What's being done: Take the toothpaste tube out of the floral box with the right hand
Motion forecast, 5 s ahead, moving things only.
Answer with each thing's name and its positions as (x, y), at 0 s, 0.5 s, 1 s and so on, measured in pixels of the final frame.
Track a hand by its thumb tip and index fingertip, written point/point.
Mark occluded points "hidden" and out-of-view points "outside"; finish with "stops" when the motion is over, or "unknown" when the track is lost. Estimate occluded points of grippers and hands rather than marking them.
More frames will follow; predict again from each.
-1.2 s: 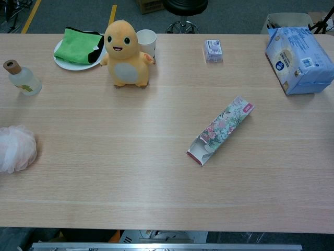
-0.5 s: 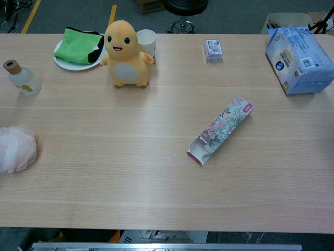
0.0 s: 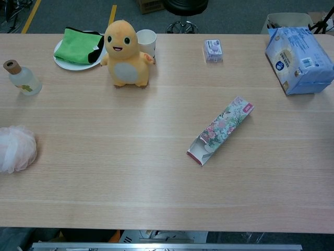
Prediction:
floral toothpaste box: (222, 130) (222, 130) (222, 130) (222, 130) (222, 130) (222, 130) (222, 130) (224, 127) (235, 112) (260, 88) (281, 84)
floral toothpaste tube: (225, 128) (225, 128) (225, 128) (225, 128) (225, 128) (225, 128) (225, 128) (228, 126) (240, 111) (265, 88) (281, 80)
right robot hand: outside (307, 115)/(291, 67) (265, 110)/(239, 72) (243, 122)/(212, 92) (234, 131)/(201, 106) (230, 136)/(197, 114) (230, 140)/(200, 119) (231, 136)/(209, 117) (237, 122)/(223, 101) (259, 101)/(246, 76) (284, 96)/(267, 72)

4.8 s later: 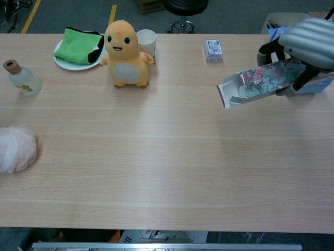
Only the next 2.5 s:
floral toothpaste box: (275, 79) (290, 91) (296, 87) (289, 93) (261, 106) (250, 112)
floral toothpaste tube: (281, 80) hidden (206, 129) (203, 127) stops
right robot hand: (276, 93)/(261, 67) (296, 101)/(276, 79) (305, 96)/(282, 75) (302, 99)/(276, 73) (287, 105)/(252, 65) (280, 101)/(253, 46)

